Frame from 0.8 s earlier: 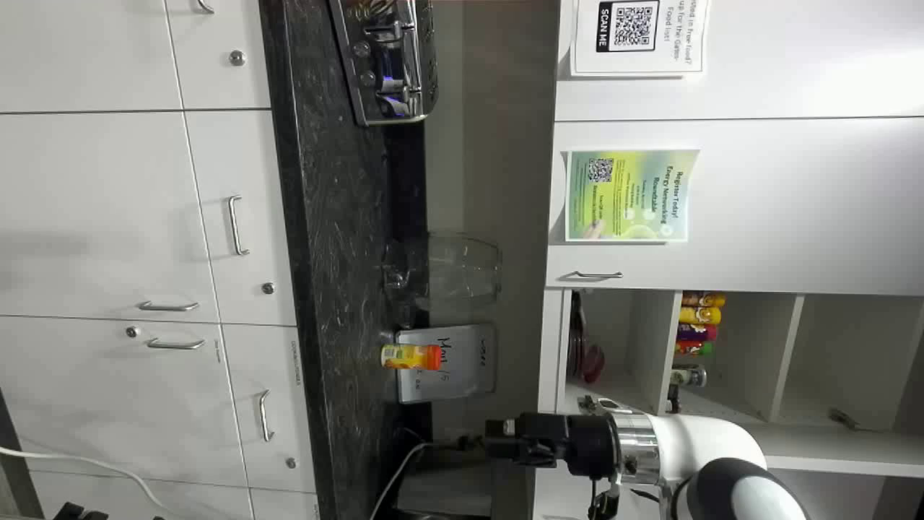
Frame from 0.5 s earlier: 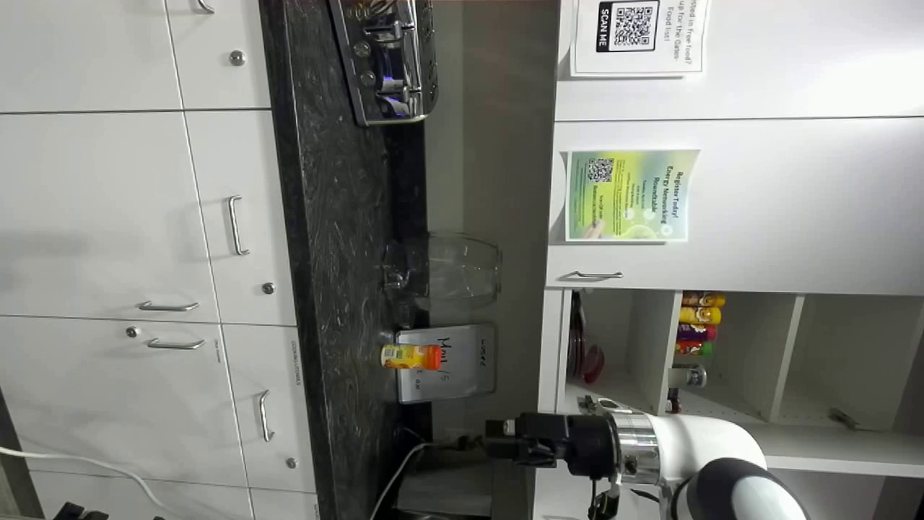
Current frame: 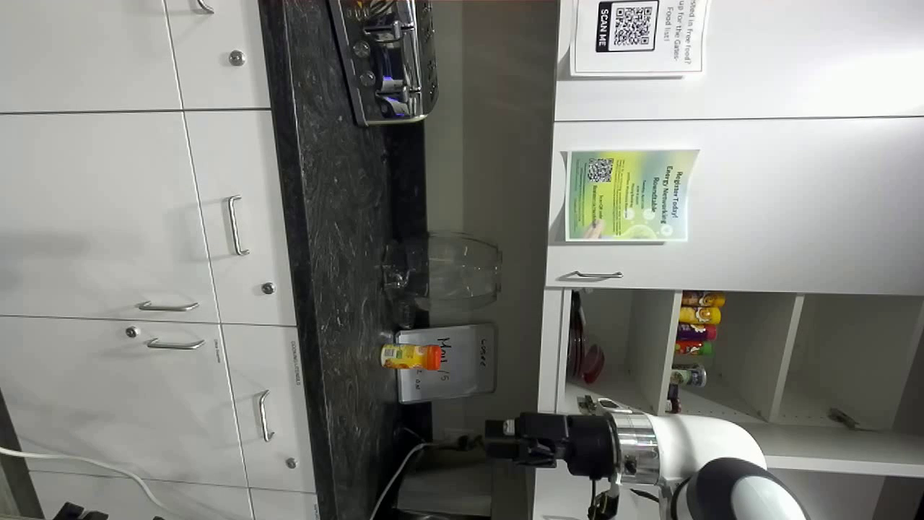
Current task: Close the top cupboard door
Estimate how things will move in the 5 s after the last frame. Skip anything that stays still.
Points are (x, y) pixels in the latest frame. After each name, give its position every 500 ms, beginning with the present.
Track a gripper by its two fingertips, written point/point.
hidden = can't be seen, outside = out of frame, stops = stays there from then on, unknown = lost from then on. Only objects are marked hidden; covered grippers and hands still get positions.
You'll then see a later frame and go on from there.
gripper: (486, 448)/(484, 429) (497, 444)/(497, 424) (557, 467)/(566, 444) (606, 508)/(629, 475) (623, 510)/(660, 472) (648, 500)/(695, 467) (665, 504)/(716, 485) (659, 493)/(708, 477) (660, 495)/(709, 479) (663, 511)/(713, 499) (663, 488)/(712, 479)

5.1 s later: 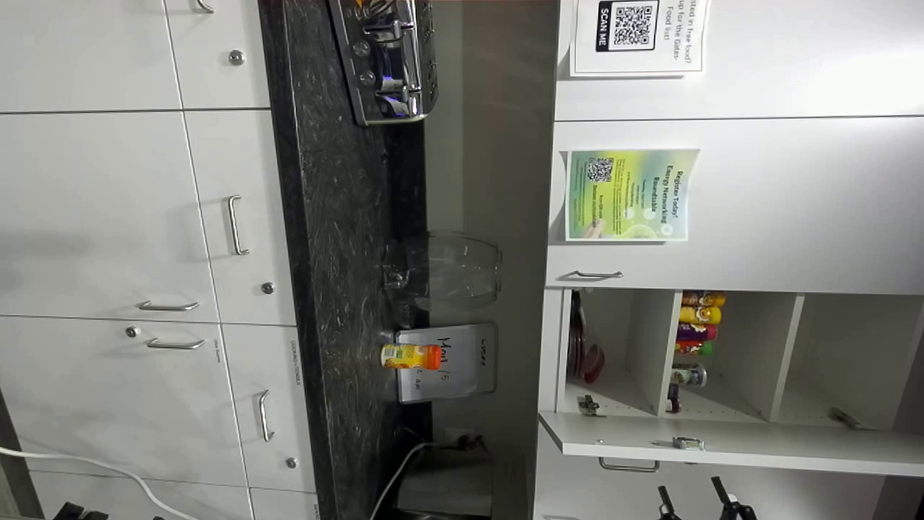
white cupboard door: (742, 445) (742, 445) (742, 445) (743, 442) (745, 427) (745, 403) (741, 380) (736, 367) (733, 360) stops
gripper: (662, 486)/(712, 477) (663, 487)/(706, 479) (678, 477)/(693, 475) (687, 466)/(687, 466) (675, 436)/(676, 436) (676, 394)/(676, 394) (672, 351)/(673, 351) (657, 321)/(657, 321) (647, 314)/(647, 314) (645, 317)/(646, 317) (637, 341)/(638, 341)

